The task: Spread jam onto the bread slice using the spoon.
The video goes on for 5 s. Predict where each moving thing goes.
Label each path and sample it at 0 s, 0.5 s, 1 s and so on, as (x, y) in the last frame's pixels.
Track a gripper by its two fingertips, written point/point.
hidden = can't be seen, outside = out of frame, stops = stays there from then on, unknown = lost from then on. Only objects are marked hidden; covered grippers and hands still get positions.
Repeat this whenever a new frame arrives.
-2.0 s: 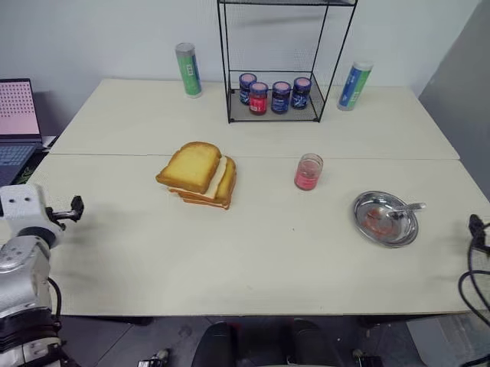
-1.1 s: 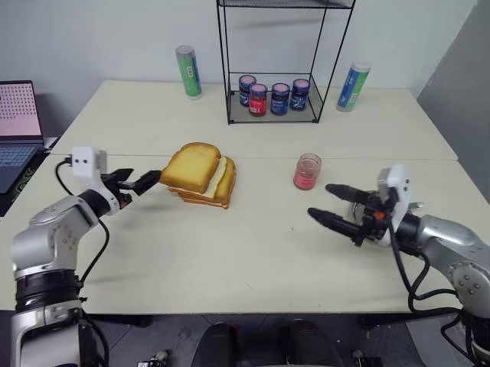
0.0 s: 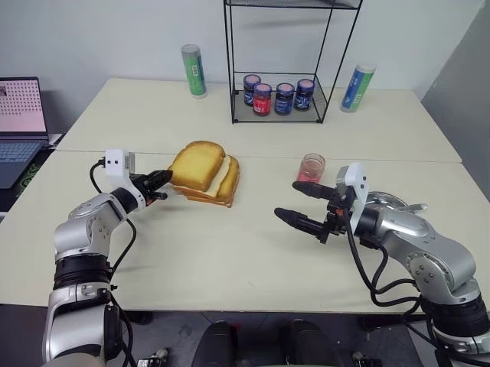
golden toasted bread slice: (196, 165) (208, 157) (239, 179) (268, 212) (292, 225) (297, 226) (297, 226) (296, 226) (294, 225) stops
left gripper: (172, 173)/(170, 175) (185, 145)/(183, 148) (222, 146)/(220, 149) (265, 170)/(263, 173) (280, 190)/(278, 192) (280, 189)/(273, 185) (276, 183)/(262, 167) (291, 197)/(275, 168) (316, 218)/(302, 180) (315, 220)/(298, 182) (308, 216)/(291, 181)
right gripper: (274, 211)/(292, 184) (280, 212)/(297, 186) (298, 220)/(313, 194) (319, 235)/(333, 208) (326, 239)/(342, 211) (337, 231)/(355, 208) (352, 219)/(373, 203) (388, 212)/(401, 199) (420, 215)/(411, 196) (412, 208)/(405, 190) (410, 196)/(407, 186)

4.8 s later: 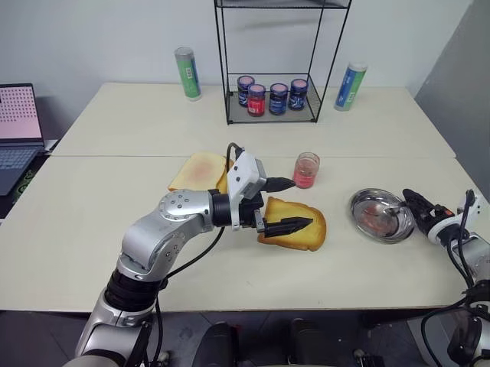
metal spoon: (395, 208) (394, 199) (394, 190) (358, 159) (324, 151) (314, 161) (312, 162) (317, 156) (322, 150) stops
left gripper: (313, 220)/(296, 183) (301, 211)/(284, 177) (289, 201)/(271, 170) (279, 197)/(258, 170) (278, 196)/(257, 169) (278, 196)/(256, 169) (279, 194)/(256, 167) (281, 193)/(258, 166) (283, 194)/(262, 167) stops
right gripper: (407, 201)/(403, 190) (414, 189)/(412, 180) (420, 177)/(421, 169) (379, 142)/(380, 133) (331, 132)/(330, 125) (312, 144)/(310, 138) (316, 145)/(314, 139) (331, 140)/(329, 132) (345, 135)/(344, 126) (347, 134)/(346, 126) (342, 133)/(342, 125)

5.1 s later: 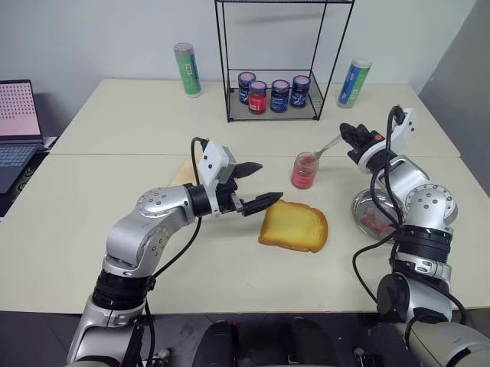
metal spoon: (321, 151) (325, 150) (326, 145) (307, 172) (291, 202) (293, 211) (328, 212) (295, 214) (318, 212) (297, 211) (320, 218)
left gripper: (284, 193)/(263, 166) (283, 193)/(262, 165) (271, 201)/(254, 169) (258, 237)/(246, 200) (253, 257)/(241, 218) (254, 255)/(240, 218) (256, 253)/(243, 216) (256, 252)/(243, 215) (256, 254)/(243, 217) (255, 250)/(242, 213) (257, 249)/(244, 212)
right gripper: (341, 133)/(341, 125) (348, 135)/(347, 126) (352, 133)/(352, 124) (332, 158)/(332, 148) (312, 183)/(311, 175) (311, 193)/(309, 185) (345, 193)/(343, 184) (310, 195)/(307, 187) (332, 194)/(330, 185) (314, 192)/(311, 184) (336, 200)/(334, 191)

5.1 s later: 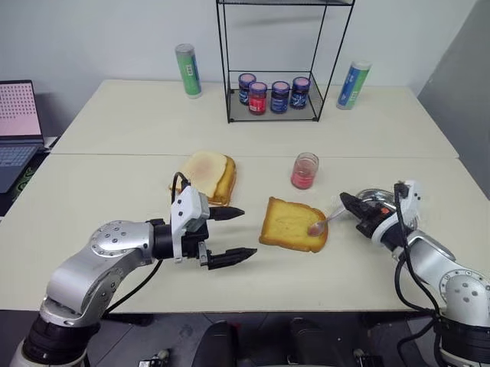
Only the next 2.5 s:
metal spoon: (327, 220) (387, 190) (405, 207) (403, 213) (403, 213) (398, 209)
left gripper: (257, 249)/(245, 213) (302, 222)/(296, 180) (326, 235)/(321, 195) (330, 236)/(325, 196) (328, 236)/(324, 196) (260, 206)/(248, 174)
right gripper: (343, 202)/(341, 193) (416, 174)/(416, 164) (431, 196)/(432, 187) (418, 207)/(420, 199) (435, 210)/(430, 186) (430, 163)/(462, 156)

